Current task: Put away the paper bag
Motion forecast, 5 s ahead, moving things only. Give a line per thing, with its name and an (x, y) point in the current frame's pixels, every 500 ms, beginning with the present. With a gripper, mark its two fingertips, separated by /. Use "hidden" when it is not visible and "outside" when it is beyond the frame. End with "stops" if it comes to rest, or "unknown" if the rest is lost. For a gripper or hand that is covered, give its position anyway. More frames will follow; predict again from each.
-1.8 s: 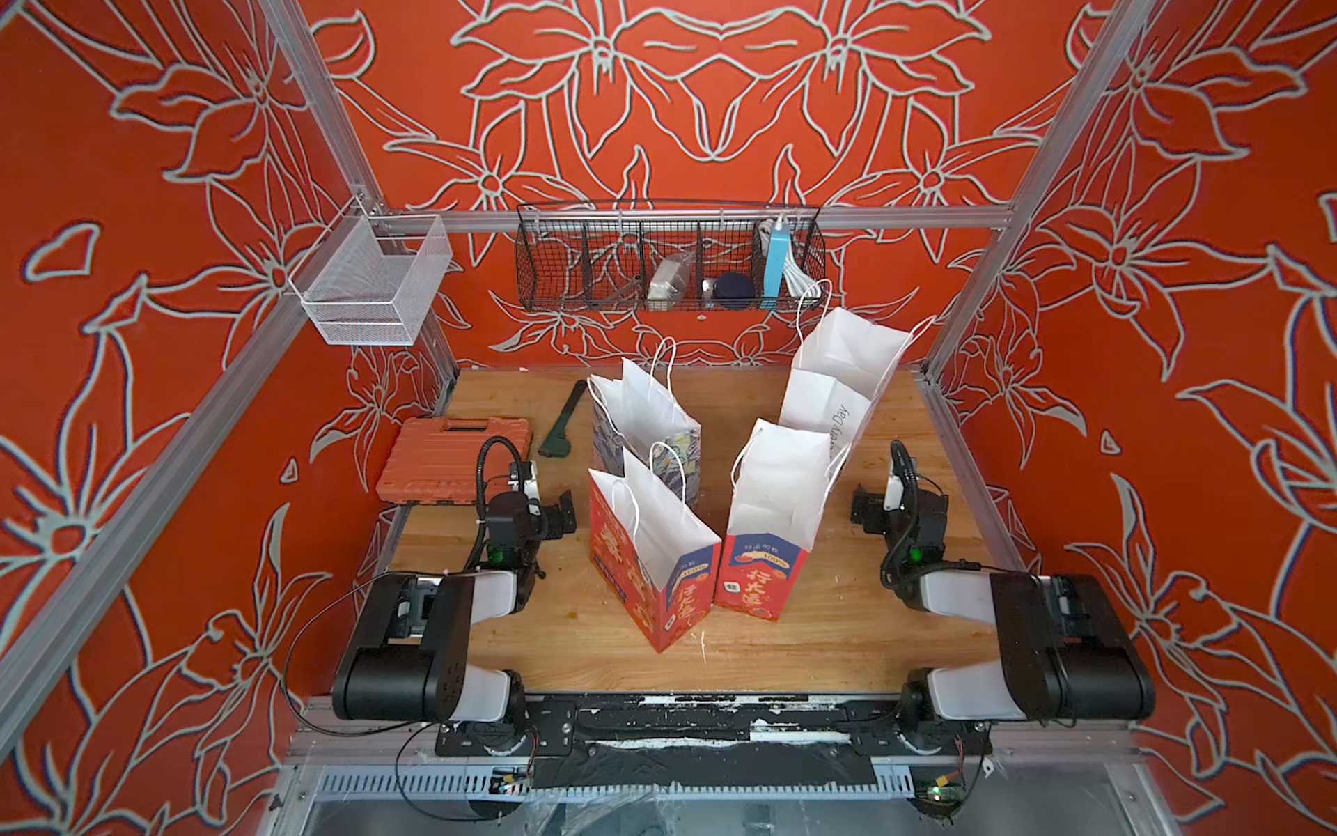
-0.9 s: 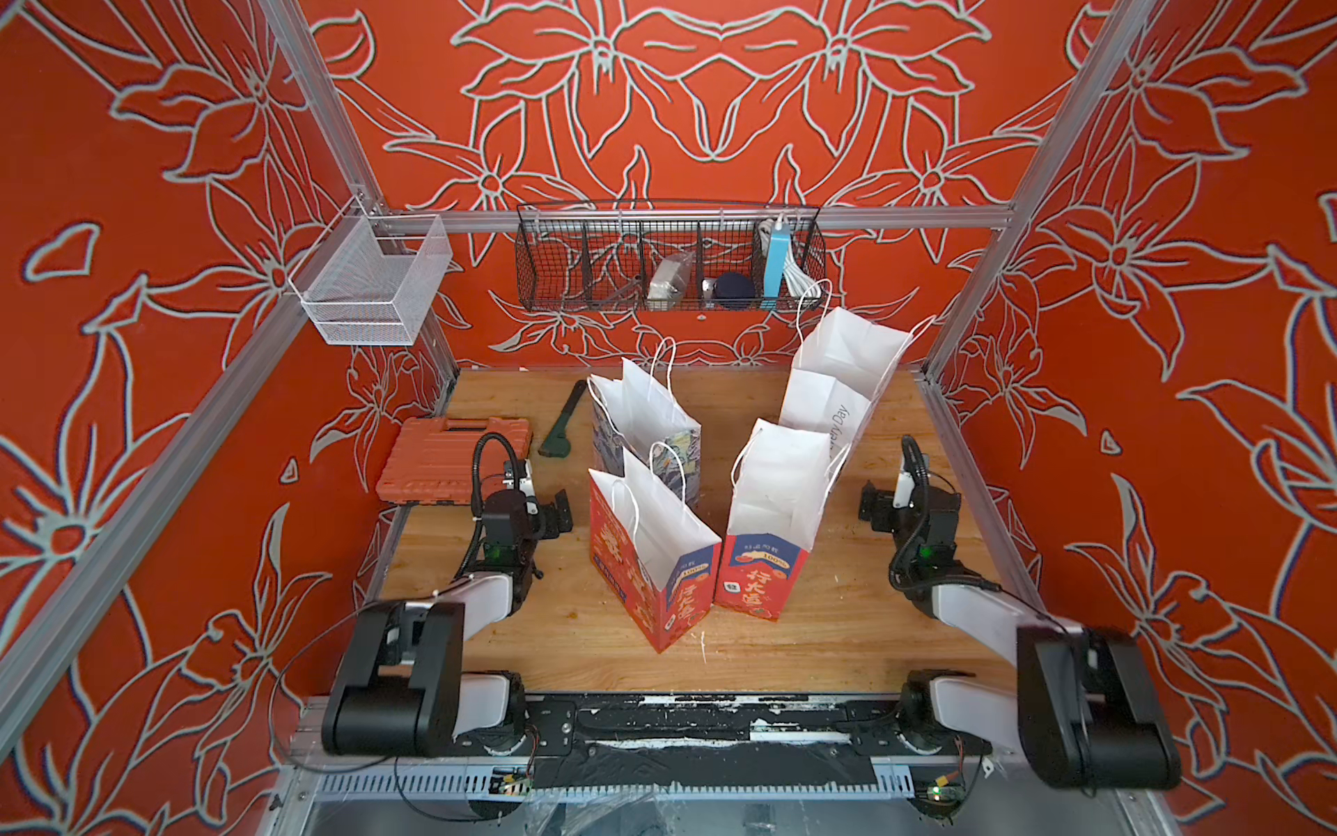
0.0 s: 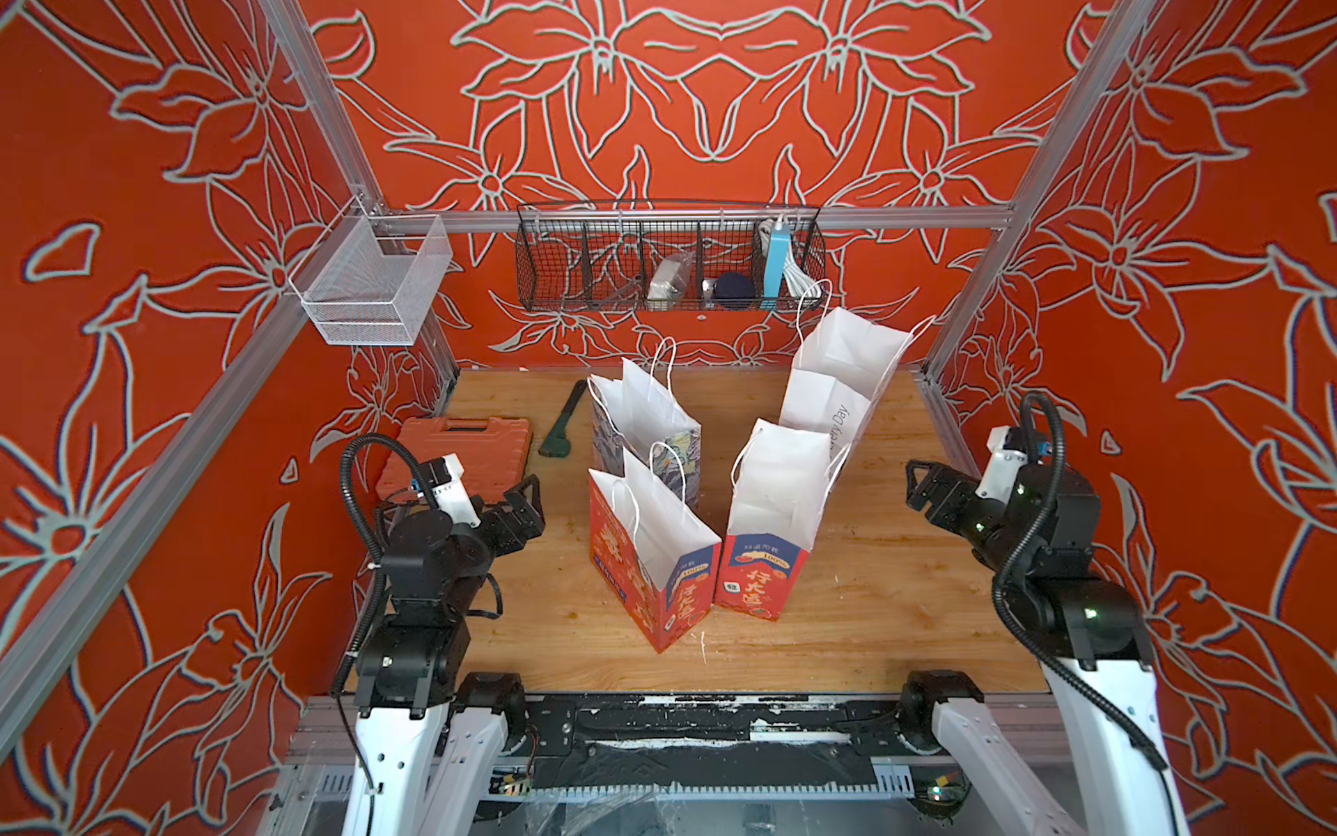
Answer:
red paper bag with gold characters and RICH print: (652, 550) (652, 550) (652, 550) (652, 550) (652, 550) (633, 550) (613, 550) stops
robot's left gripper: (482, 496)/(535, 479) (512, 518)/(560, 495) (534, 549)/(574, 519) (536, 555)/(575, 522) (538, 561)/(577, 529) (537, 572)/(576, 541) (545, 607)/(579, 573) (551, 590)/(578, 556) (555, 579)/(576, 547) (559, 572)/(575, 546) (569, 577)/(581, 554)
robot's right gripper: (910, 464)/(959, 486) (887, 457)/(931, 463) (739, 511)/(775, 479) (679, 510)/(710, 478) (669, 505)/(688, 487) (661, 502)/(662, 501) (621, 501)/(621, 501) (653, 481)/(679, 443) (682, 555)/(703, 494) (670, 524)/(696, 464) (681, 536)/(698, 477)

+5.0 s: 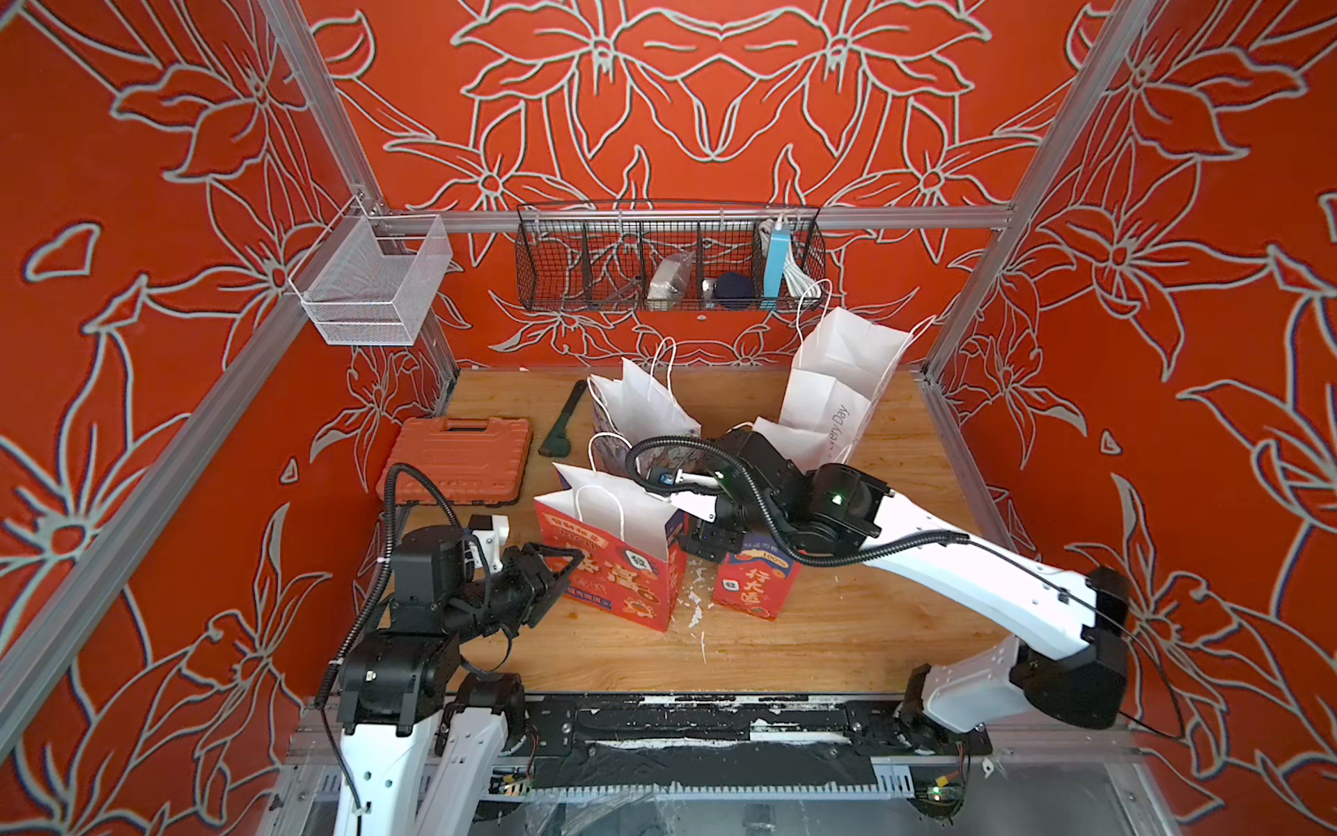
red paper bag with gold characters and RICH print: (614, 543) (602, 550) (606, 550) (606, 550) (609, 554) (613, 558) (616, 560) (616, 558) (608, 552) (616, 512) (639, 577)
robot's left gripper: (569, 576)/(581, 554) (576, 558)/(583, 543) (577, 546)/(582, 534) (578, 553)/(583, 542) (590, 562)/(595, 551) (598, 562)/(604, 551) (593, 561)/(601, 547) (586, 559)/(594, 545) (507, 529)/(538, 514) (473, 510)/(537, 538) (526, 508)/(574, 572)
robot's right gripper: (677, 535)/(694, 477) (645, 547)/(658, 498) (658, 552)/(680, 496) (625, 557)/(658, 512) (614, 579)/(649, 530) (616, 582)/(652, 535) (625, 574)/(656, 535) (637, 559)/(651, 543) (644, 540)/(645, 540) (684, 511)/(685, 510) (735, 558)/(735, 558)

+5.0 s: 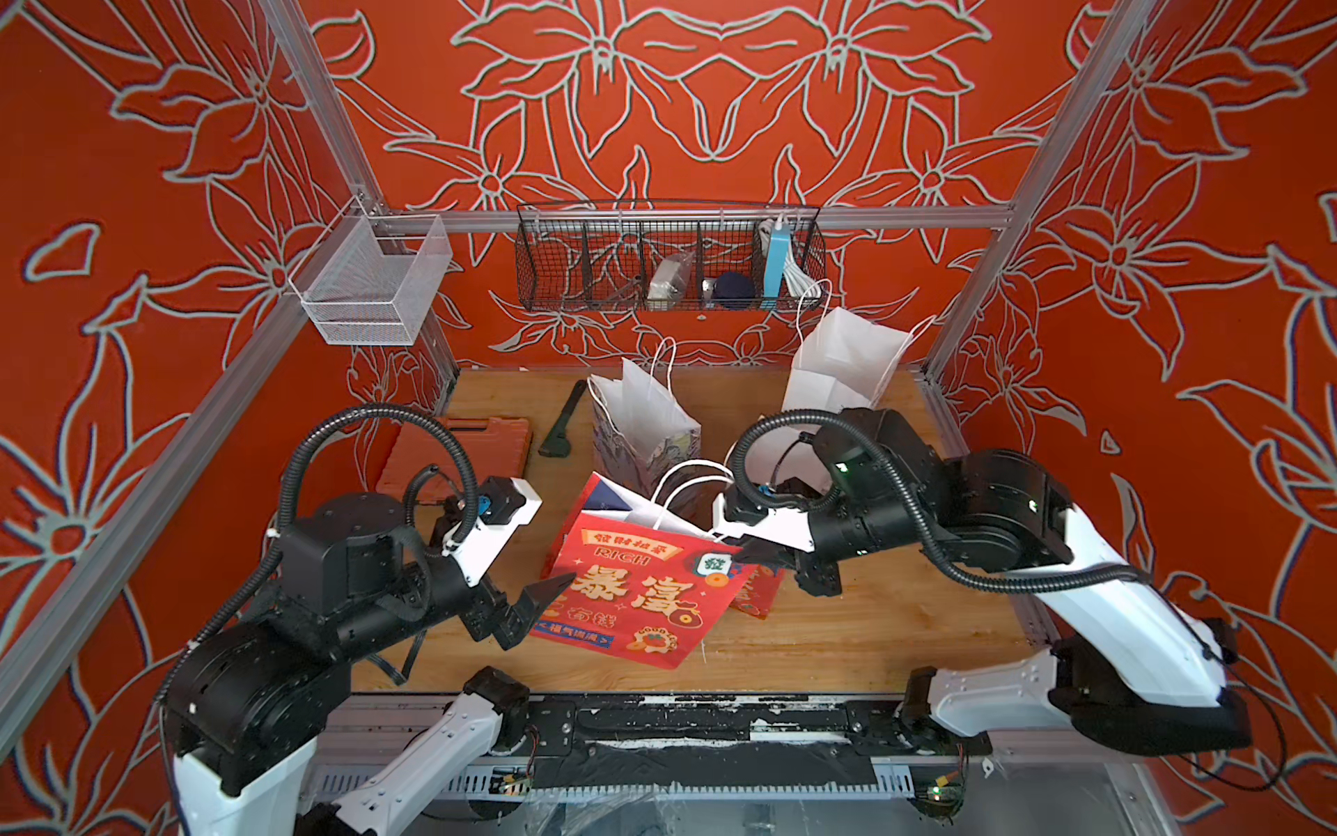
red paper bag with gold characters and RICH print: (639, 577) (643, 625) (648, 637) (651, 619) (650, 509) (669, 496) (671, 503) (673, 514) (671, 506) (671, 500) (666, 477)
robot's left gripper: (526, 508)/(574, 572) (593, 528)/(611, 588) (611, 589)/(612, 591) (605, 574)/(606, 576) (589, 447)/(590, 448) (605, 449)/(606, 451) (607, 456)/(608, 458) (602, 466)/(610, 493) (605, 493)/(608, 505) (609, 517)/(610, 522) (610, 520)/(611, 524)
robot's right gripper: (735, 558)/(735, 558) (746, 585)/(746, 585) (747, 586)/(747, 585) (789, 598)/(793, 522) (758, 446)/(770, 407) (749, 420)/(743, 379) (727, 420)/(727, 420) (727, 417)/(727, 417) (728, 410)/(728, 410) (730, 399)/(730, 399) (726, 380)/(726, 380)

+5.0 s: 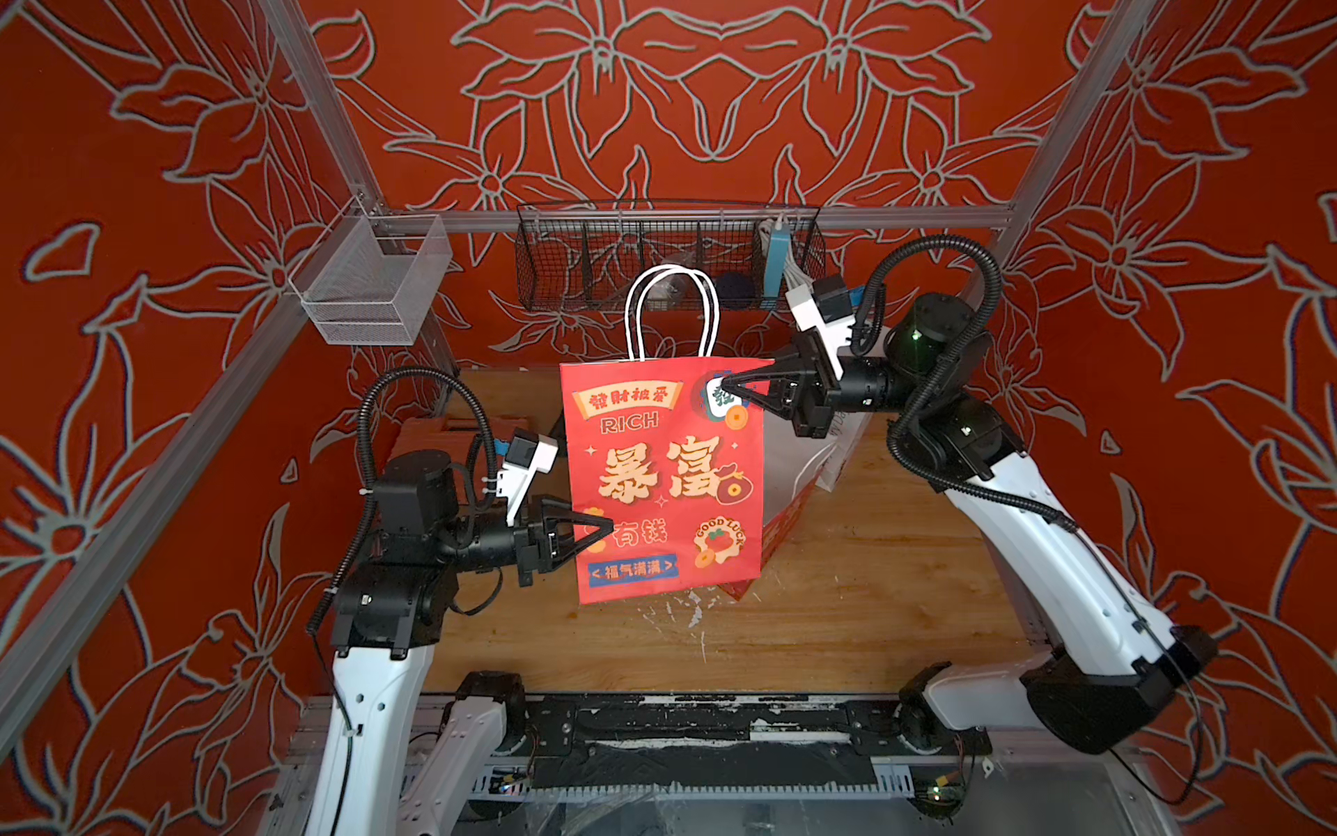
red paper bag with gold characters and RICH print: (666, 477) (655, 484) (646, 476) (642, 439) (637, 420) (621, 398) (614, 377) (616, 365) (625, 380) (673, 330) (659, 344)
robot's left gripper: (610, 520)/(611, 524) (600, 483)/(612, 503) (599, 435)/(599, 436) (594, 401)/(595, 401) (585, 382)/(586, 382) (577, 368)/(577, 369) (563, 349)/(564, 350) (560, 348)/(560, 349) (558, 365)/(566, 370) (521, 411)/(561, 412) (518, 425)/(570, 445)
robot's right gripper: (726, 380)/(726, 380) (721, 387)/(721, 387) (705, 412)/(703, 401) (707, 427)/(707, 427) (715, 443)/(712, 432) (731, 453)/(729, 414) (734, 474)/(738, 447) (710, 431)/(700, 416) (700, 401)/(700, 400) (725, 361)/(726, 361) (690, 361)/(691, 361)

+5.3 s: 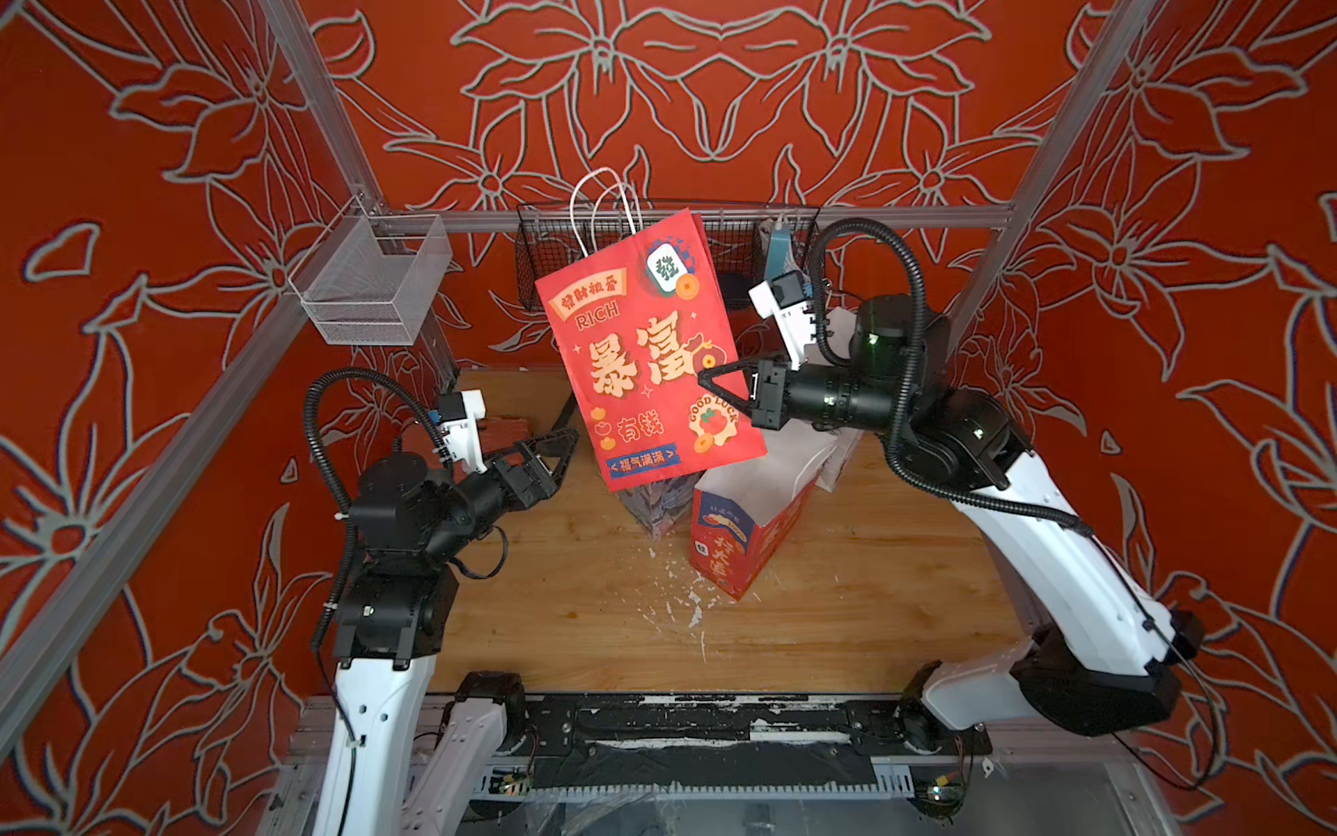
red paper bag with gold characters and RICH print: (652, 351) (642, 325) (611, 339) (540, 371) (486, 412) (471, 438) (539, 384) (674, 302) (652, 298) (620, 309) (605, 326)
robot's left gripper: (544, 442)/(578, 431) (578, 408)/(581, 398) (577, 386)/(577, 386) (507, 405)/(507, 404) (486, 442)/(487, 440) (472, 469)/(473, 463) (396, 467)/(424, 413) (543, 428)/(548, 395) (544, 399)/(525, 376) (556, 389)/(536, 366) (555, 373)/(551, 368)
robot's right gripper: (703, 377)/(703, 377) (703, 349)/(703, 349) (691, 355)/(691, 355) (685, 428)/(713, 381) (593, 503)/(595, 446) (530, 471)/(530, 470) (603, 397)/(604, 397) (692, 330)/(693, 330) (656, 338)/(656, 338) (628, 302)/(628, 302) (618, 314)/(618, 314)

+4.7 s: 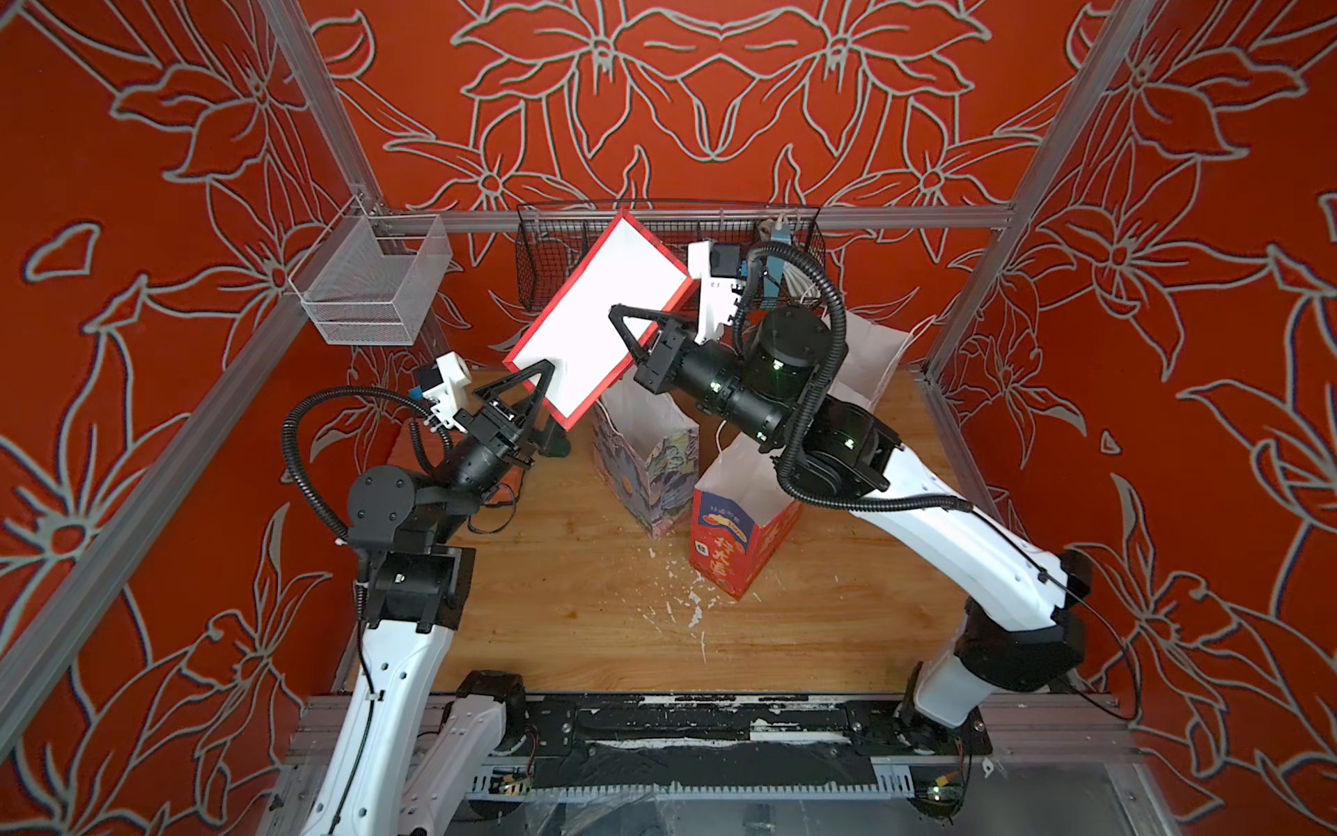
red paper bag with gold characters and RICH print: (602, 320) (608, 332) (634, 375) (665, 411) (698, 423) (716, 434) (724, 439) (730, 442) (729, 445) (731, 445) (724, 433)
robot's left gripper: (561, 383)/(549, 365) (555, 371)/(554, 370) (576, 403)/(575, 402) (601, 428)/(601, 428) (642, 446)/(642, 446) (660, 480)/(660, 480) (667, 499)/(667, 498) (674, 514)/(674, 514) (674, 521)/(674, 521) (676, 515)/(676, 515) (685, 479)/(686, 479)
robot's right gripper: (614, 312)/(614, 312) (621, 330)/(636, 332) (741, 375)/(759, 374) (757, 394)/(760, 411) (767, 412)/(769, 424) (768, 412)/(771, 423) (771, 407)/(773, 413) (775, 391)/(776, 395) (774, 368)/(774, 368) (773, 357)/(773, 357) (780, 358)/(780, 360)

